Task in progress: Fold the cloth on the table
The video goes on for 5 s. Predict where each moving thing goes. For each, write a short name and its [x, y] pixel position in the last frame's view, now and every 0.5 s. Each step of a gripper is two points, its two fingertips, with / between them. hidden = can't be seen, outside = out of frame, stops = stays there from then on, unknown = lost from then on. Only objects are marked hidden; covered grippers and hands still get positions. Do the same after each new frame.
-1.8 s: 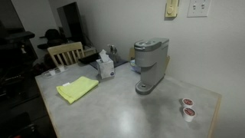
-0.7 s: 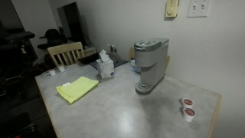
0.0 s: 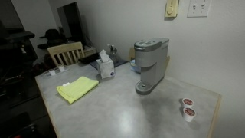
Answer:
gripper: outside/[2, 36] outside/[2, 36] [10, 21]/[15, 29] [44, 26]/[39, 25] [49, 42]/[40, 37] [49, 39]/[40, 32] [63, 43]/[50, 34] [63, 57]/[50, 47] [64, 59]/[51, 49] [73, 67]/[62, 57] [69, 83]/[59, 72]

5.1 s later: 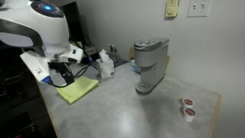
gripper: [69, 84]/[59, 73] [70, 82]/[60, 71] [69, 84]/[58, 74] [73, 91]/[61, 83] [82, 91]/[68, 85] [86, 88]/[74, 82] [90, 90]/[78, 84] [98, 94]/[89, 87] [98, 86]/[90, 79] [98, 85]/[89, 78] [95, 86]/[86, 79]

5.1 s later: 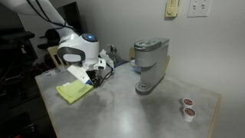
yellow-green cloth: [77, 89] [77, 89] [77, 89] [77, 89] [79, 89] [82, 89] [87, 88] [89, 88] [88, 90] [87, 92] [87, 90]
gripper: [95, 87]/[86, 80] [95, 89]/[86, 82] [92, 90]/[86, 85] [90, 90]/[87, 86] [89, 88]/[88, 88] [91, 87]/[91, 87] [97, 85]/[97, 84] [98, 81]/[97, 81] [95, 85]/[94, 84] [94, 90]/[93, 89] [95, 87]/[95, 86]

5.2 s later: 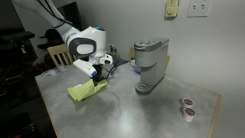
yellow-green cloth: [87, 89] [87, 86] [87, 84] [86, 86] [85, 86] [85, 85] [84, 85] [84, 85] [84, 85] [82, 87] [82, 88]
gripper: [95, 85]/[95, 85] [94, 80]/[94, 79] [93, 77]/[92, 77] [91, 80]/[90, 79] [90, 79]/[89, 79] [89, 78]/[88, 78] [88, 78]/[87, 77] [88, 78]/[87, 78] [87, 79]/[87, 78] [87, 85]/[86, 85] [87, 85]/[86, 85]

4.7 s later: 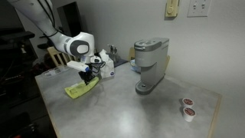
yellow-green cloth: [82, 88] [82, 88] [82, 88] [83, 88] [87, 87] [88, 86] [88, 85] [87, 83] [86, 83] stops
gripper: [87, 85]/[86, 85] [87, 85]/[87, 85] [87, 85]/[87, 85] [87, 84]/[87, 84] [90, 82]/[90, 83] [95, 80]/[95, 81] [91, 80]/[91, 80] [89, 77]/[89, 77] [87, 78]/[86, 78] [83, 79]/[77, 77] [82, 78]/[73, 73]

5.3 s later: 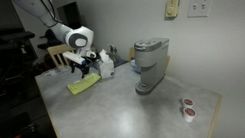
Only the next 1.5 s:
gripper: [83, 77]/[73, 73] [84, 72]/[74, 67] [85, 68]/[75, 64] [85, 67]/[74, 63]

